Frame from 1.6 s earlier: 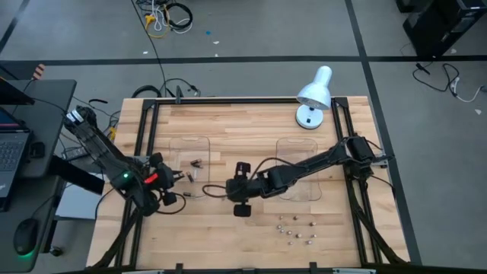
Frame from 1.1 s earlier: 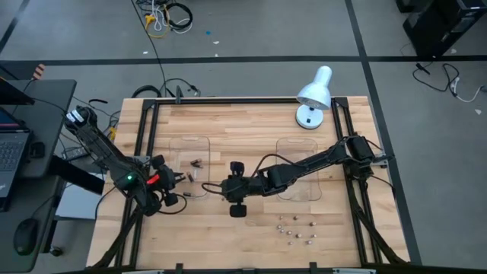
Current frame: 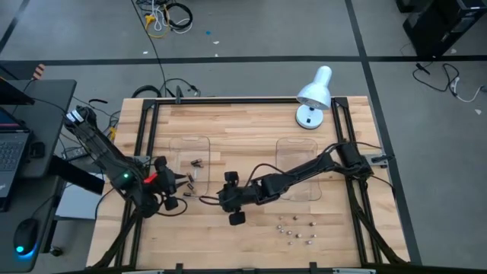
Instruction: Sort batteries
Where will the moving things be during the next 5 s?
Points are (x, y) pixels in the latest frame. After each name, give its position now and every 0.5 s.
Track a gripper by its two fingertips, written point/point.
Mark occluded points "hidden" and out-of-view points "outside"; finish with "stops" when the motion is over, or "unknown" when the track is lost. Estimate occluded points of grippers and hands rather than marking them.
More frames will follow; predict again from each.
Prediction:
black and copper battery: hidden hidden hidden hidden hidden hidden (201, 180) (195, 190) (196, 192) (199, 191) (202, 190)
robot's left gripper: (187, 177)/(188, 181) (188, 177)/(189, 181) (188, 177)/(189, 181) (188, 176)/(190, 181) (188, 176)/(190, 180) (189, 176)/(190, 181) (192, 170)/(194, 175) (193, 167)/(195, 172) (194, 170)/(196, 176) stops
robot's right gripper: (219, 204)/(218, 195) (221, 202)/(220, 194) (221, 203)/(220, 194) (222, 201)/(221, 195) (222, 201)/(221, 198) (220, 199)/(220, 198) (204, 182)/(204, 181) (201, 180)/(201, 176) (209, 186)/(209, 182) (230, 203)/(231, 198) (237, 202)/(238, 197)

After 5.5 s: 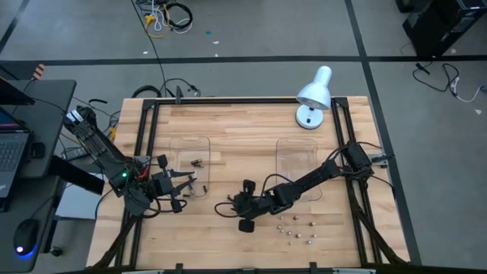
slim silver battery: hidden hidden hidden (256, 156) (266, 142) (275, 129) (281, 119) (287, 110) (291, 105) stops
slim silver battery: hidden hidden hidden hidden (257, 168) (265, 156) (273, 145) (279, 134) (285, 125) (289, 118) (291, 115)
black and copper battery: (231, 199) hidden hidden hidden hidden hidden hidden (217, 200) (211, 201) (210, 201) (207, 197)
robot's left gripper: (195, 173)/(197, 178) (197, 175)/(198, 180) (196, 175)/(198, 180) (196, 175)/(198, 180) (196, 175)/(198, 180) (198, 183)/(199, 188) (200, 186)/(201, 191) (207, 196)/(208, 201) (209, 197)/(209, 203) (212, 197)/(213, 204) (213, 200)/(213, 201)
robot's right gripper: (231, 208)/(232, 202) (232, 207)/(233, 201) (231, 200)/(231, 194) (232, 200)/(232, 194) (235, 201)/(235, 196) (236, 199)/(235, 199) (232, 199)/(232, 199) (220, 201)/(220, 200) (218, 199)/(218, 199) stops

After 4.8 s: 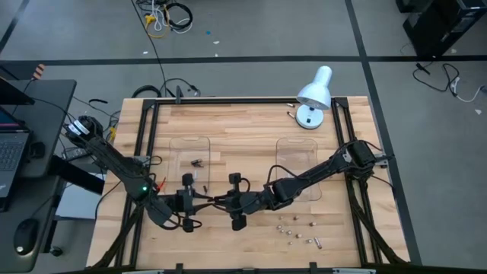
black and copper battery: (209, 201) (204, 192) (199, 185) hidden hidden hidden hidden hidden hidden hidden hidden
robot's left gripper: (213, 199)/(213, 203) (212, 197)/(212, 198) (192, 181)/(192, 182) (184, 179)/(184, 180) (184, 176)/(185, 179) (186, 173)/(187, 178) (186, 171)/(188, 176) (187, 172)/(188, 177) (187, 172)/(188, 177) (188, 172)/(189, 177) (191, 174)/(192, 179)
robot's right gripper: (215, 199)/(215, 199) (218, 203)/(218, 199) (247, 205)/(247, 200) (285, 227)/(286, 222) (304, 225)/(304, 219) (300, 223)/(300, 217) (297, 222)/(297, 215) stops

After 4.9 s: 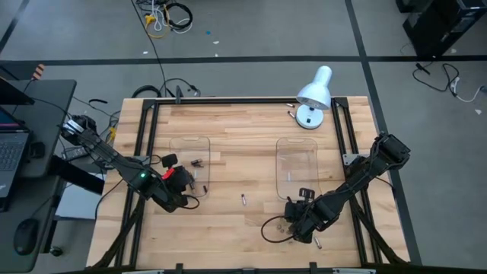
black and copper battery: hidden hidden hidden hidden hidden (221, 209) (215, 205) (213, 201) (210, 195) (204, 182) (185, 177)
robot's left gripper: (190, 174)/(192, 179) (191, 174)/(192, 179) (191, 174)/(192, 179) (194, 176)/(195, 181) (208, 187)/(208, 193) (217, 196)/(217, 202) (216, 198)/(214, 208) (215, 198)/(213, 209) (215, 200)/(214, 202) (206, 185)/(206, 187) (173, 172)/(175, 173)
robot's right gripper: (295, 219)/(296, 213) (295, 219)/(295, 214) (294, 219)/(294, 217) (294, 219)/(294, 217) (285, 215)/(285, 213) (240, 210)/(240, 208) (219, 208)/(219, 206) (218, 203)/(218, 201) (217, 203)/(218, 200) (229, 193)/(231, 187) (239, 188)/(243, 183)

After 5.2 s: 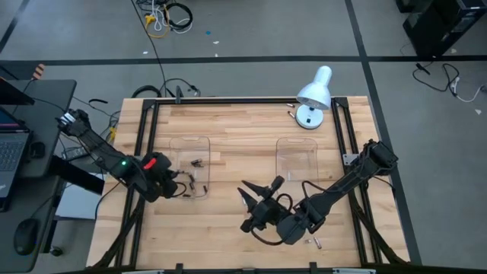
black and copper battery: (177, 176) (181, 178) (188, 181) stops
black and copper battery: (191, 177) (192, 177) (196, 175) (202, 173) (205, 171) stops
robot's right gripper: (239, 187)/(243, 182) (253, 206)/(255, 200) (298, 233)/(299, 227) (304, 244)/(304, 234) (300, 242)/(301, 231) (300, 241)/(301, 231) (299, 239)/(300, 229) (300, 238)/(301, 229) (302, 239)/(303, 231) (315, 228)/(316, 220) (316, 230)/(317, 223)

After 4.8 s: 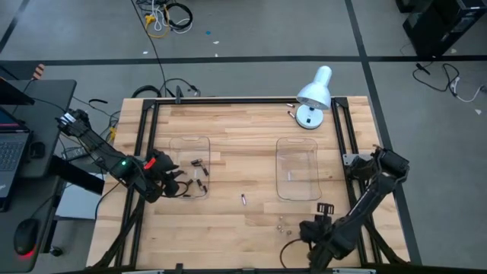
black and copper battery: hidden hidden hidden hidden hidden hidden hidden hidden (217, 206) (218, 208) (197, 165)
robot's left gripper: (179, 167)/(182, 172) (180, 167)/(183, 172) (180, 167)/(183, 172) (180, 167)/(183, 172) (180, 167)/(183, 172) (182, 167)/(185, 172) (207, 189)/(206, 197) (218, 206)/(216, 214) (219, 204)/(217, 211) (218, 205)/(218, 206) (192, 166)/(193, 168)
robot's right gripper: (317, 232)/(318, 224) (315, 229)/(316, 222) (314, 228)/(315, 221) (313, 228)/(314, 222) (314, 227)/(314, 223) (316, 221)/(317, 219) (262, 214)/(262, 212) (224, 211)/(224, 208) (222, 208)/(222, 205) (222, 210)/(222, 206) (246, 197)/(250, 191)

